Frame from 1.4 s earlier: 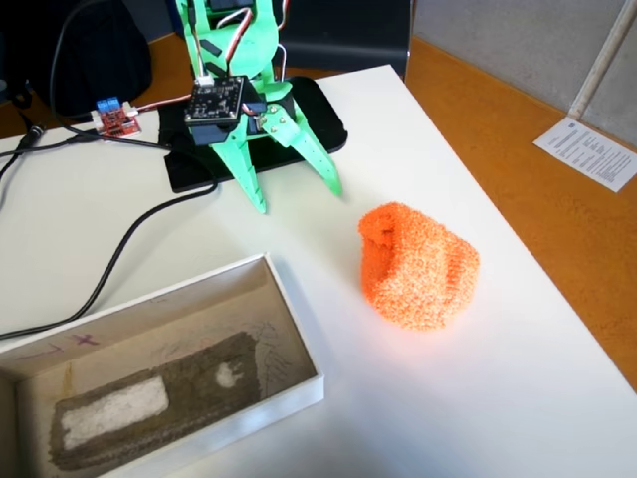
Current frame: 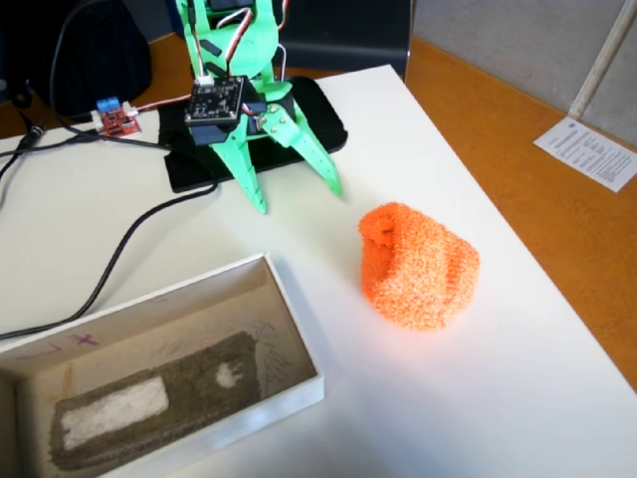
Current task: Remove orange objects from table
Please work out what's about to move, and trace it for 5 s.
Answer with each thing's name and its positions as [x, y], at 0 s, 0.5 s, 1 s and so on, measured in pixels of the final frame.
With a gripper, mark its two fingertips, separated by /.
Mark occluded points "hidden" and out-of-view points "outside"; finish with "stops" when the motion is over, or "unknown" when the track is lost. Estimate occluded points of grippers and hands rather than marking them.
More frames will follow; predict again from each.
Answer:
fluffy orange sock: [417, 267] [417, 267] [417, 267] [417, 267] [411, 281] [393, 311] [401, 303] [159, 254] [87, 239] [159, 259] hidden
green gripper: [264, 213]/[339, 195] [275, 213]/[350, 181] [310, 237]/[385, 195] [349, 266]/[426, 216] [365, 295]/[426, 250] [354, 313]/[393, 287] [338, 275]/[401, 251] [114, 232]/[186, 223] [55, 217]/[127, 213] [134, 219]/[204, 211] outside

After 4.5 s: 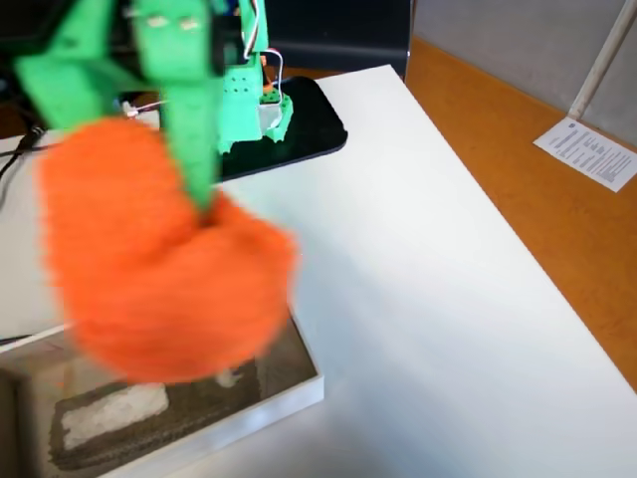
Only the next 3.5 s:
green gripper: [134, 219]/[204, 211] outside outside [332, 226]/[399, 175] [273, 212]/[349, 180] [276, 210]/[354, 181] stops

